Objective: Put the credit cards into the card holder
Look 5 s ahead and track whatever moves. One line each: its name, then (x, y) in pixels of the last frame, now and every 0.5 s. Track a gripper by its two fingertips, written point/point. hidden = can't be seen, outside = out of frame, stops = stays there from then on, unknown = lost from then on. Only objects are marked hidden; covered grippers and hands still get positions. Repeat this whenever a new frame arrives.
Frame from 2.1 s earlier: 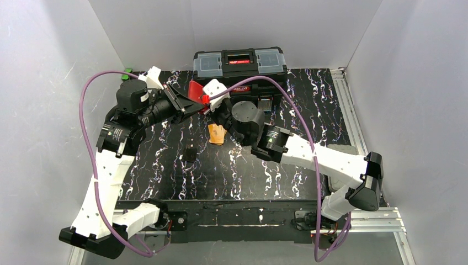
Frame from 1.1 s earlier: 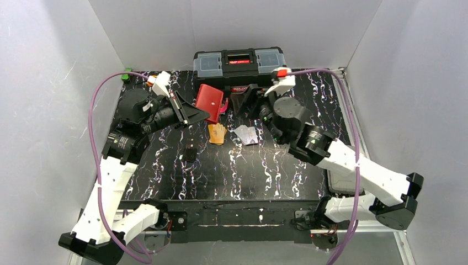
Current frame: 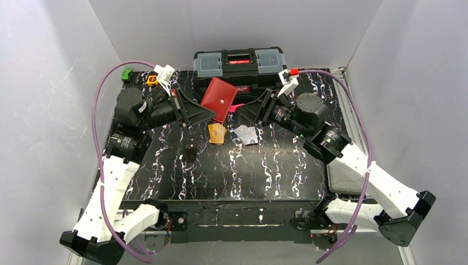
red card holder: (219, 100) (219, 100) (224, 133) (228, 168) (229, 175) (228, 174) (222, 183) (223, 185) (227, 184) (230, 183) (233, 183)
left gripper: (216, 115)/(211, 111) (216, 116)/(212, 111) (217, 130)/(205, 131) (218, 146)/(197, 152) (214, 155)/(193, 163) (209, 165)/(188, 173) (206, 175)/(183, 183) (209, 179)/(189, 186) (213, 180)/(198, 186) (217, 182)/(208, 187) (221, 182)/(213, 187)
right gripper: (242, 117)/(238, 109) (235, 109)/(234, 106) (235, 130)/(236, 129) (235, 153)/(238, 153) (228, 160)/(231, 161) (224, 160)/(227, 161) (224, 165)/(227, 166) (231, 169)/(234, 170) (240, 172)/(244, 173) (249, 175)/(253, 176) (253, 176)/(257, 177)

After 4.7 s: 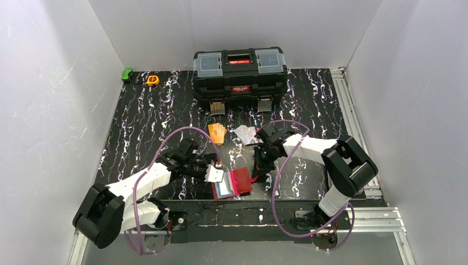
left gripper: (219, 182)/(211, 187) (222, 181)/(215, 187) (226, 180)/(218, 187) (228, 176)/(221, 185) (232, 176)/(225, 186) (235, 175)/(229, 185) (238, 174)/(232, 184) (240, 172)/(236, 183) (241, 171)/(235, 180) (243, 169)/(232, 178) (244, 167)/(229, 175)

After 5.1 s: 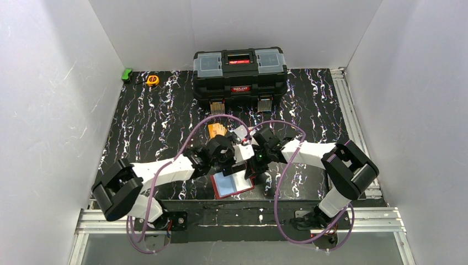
left gripper: (244, 166)/(228, 174) (228, 173)/(222, 185) (227, 176)/(222, 188) (232, 177)/(225, 188) (224, 166)/(216, 179) (199, 144)/(188, 159) (176, 129)/(164, 146) (175, 132)/(163, 148) (179, 144)/(165, 157) (184, 148)/(175, 158) (186, 149)/(178, 158)
right gripper: (246, 177)/(252, 176) (245, 177)/(250, 176) (244, 177)/(249, 176) (244, 177)/(249, 176) (238, 170)/(244, 169) (223, 155)/(231, 153) (215, 131)/(222, 130) (204, 151)/(216, 148) (198, 152)/(210, 151) (197, 152)/(207, 151) (196, 153)/(206, 152)

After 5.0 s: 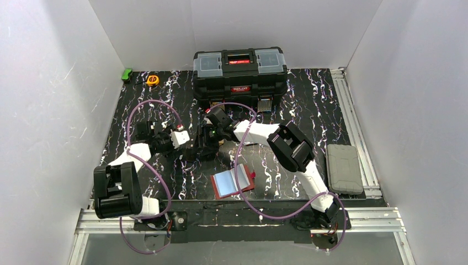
black credit card: (191, 154) (191, 154) (191, 154) (191, 154) (192, 154) (193, 154) (194, 155) (196, 156) (198, 156) (201, 154) (212, 156)
left gripper: (186, 149)/(178, 158) (186, 149)/(179, 158) (188, 148)/(180, 157) (189, 148)/(182, 158) (191, 149)/(182, 159) (193, 152)/(185, 161) (195, 154)/(186, 163) (195, 155)/(187, 163) (196, 155)/(188, 163) (196, 153)/(186, 162) (200, 156)/(189, 168)
right gripper: (196, 153)/(205, 152) (195, 153)/(204, 152) (194, 152)/(203, 152) (195, 153)/(203, 153) (197, 154)/(204, 154) (199, 155)/(205, 155) (200, 155)/(205, 155) (201, 155)/(206, 156) (203, 155)/(207, 155) (206, 152)/(209, 153) (217, 156)/(220, 158)

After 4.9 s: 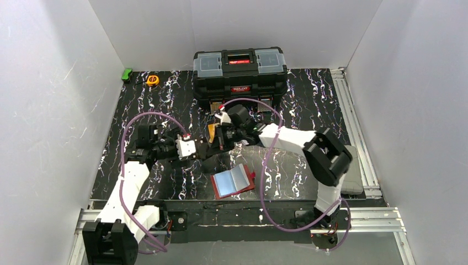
black credit card: (204, 151) (237, 173) (238, 176) (238, 177) (237, 177) (237, 177) (237, 177) (237, 177) stops
left gripper: (197, 154)/(184, 164) (209, 161)/(204, 179) (216, 170)/(210, 183) (221, 177)/(214, 187) (220, 181)/(214, 190) stops
right gripper: (208, 151)/(211, 152) (243, 173)/(246, 174) (244, 175)/(248, 176) (244, 176)/(248, 177) (243, 176)/(247, 177) (243, 176)/(247, 177) (243, 176)/(247, 177) (242, 176)/(246, 177) (242, 176)/(245, 176) (241, 175)/(244, 176) (236, 178)/(241, 178)

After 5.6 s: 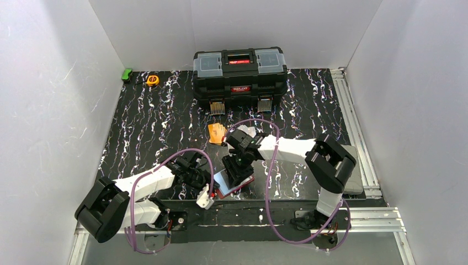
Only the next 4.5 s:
black credit card: (232, 177) (231, 177) (230, 178) (228, 179) (226, 181) (224, 182) (222, 183) hidden hidden (223, 182)
left gripper: (219, 184)/(214, 193) (218, 184)/(214, 193) (218, 184)/(214, 193) (218, 184)/(214, 193) (217, 184)/(214, 193) (216, 183)/(212, 193) (214, 166)/(208, 176) (202, 153)/(194, 162) stops
right gripper: (230, 183)/(237, 182) (229, 180)/(236, 181) (227, 178)/(236, 180) (224, 175)/(232, 175) (221, 178)/(229, 175) (227, 176)/(235, 173) (224, 180)/(232, 179) (218, 185)/(227, 187) (217, 190)/(226, 191) (223, 147)/(232, 146)

